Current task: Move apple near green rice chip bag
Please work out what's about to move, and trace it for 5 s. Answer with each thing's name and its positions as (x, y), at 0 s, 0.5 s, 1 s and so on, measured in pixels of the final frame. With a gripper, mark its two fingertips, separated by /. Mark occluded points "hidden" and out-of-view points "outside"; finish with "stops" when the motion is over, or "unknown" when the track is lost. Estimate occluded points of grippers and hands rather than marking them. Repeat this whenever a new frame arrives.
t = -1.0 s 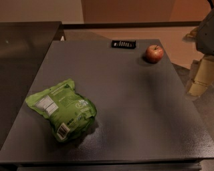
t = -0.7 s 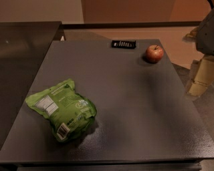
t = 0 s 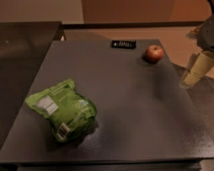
red apple: (154, 54) (154, 54) (154, 54) (154, 54) (154, 54) (155, 54) (155, 53) (151, 53) (141, 57) (125, 67) (113, 76)
robot gripper: (184, 87)/(187, 36) (171, 79)/(180, 35) (160, 72)/(174, 35) (154, 69)/(170, 37) (151, 66)/(165, 40) (151, 63)/(160, 44) (150, 60)/(155, 48) (146, 62)/(151, 47) (138, 67)/(141, 50) (123, 78)/(125, 58) (111, 87)/(112, 64)

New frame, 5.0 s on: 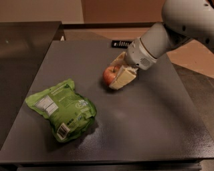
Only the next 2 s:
red apple: (113, 76) (107, 81) (102, 85) (102, 88) (102, 91)
robot gripper: (111, 87)/(112, 64) (106, 92)/(105, 69) (102, 97)/(99, 73) (102, 100)/(99, 76) (102, 103)/(100, 79)

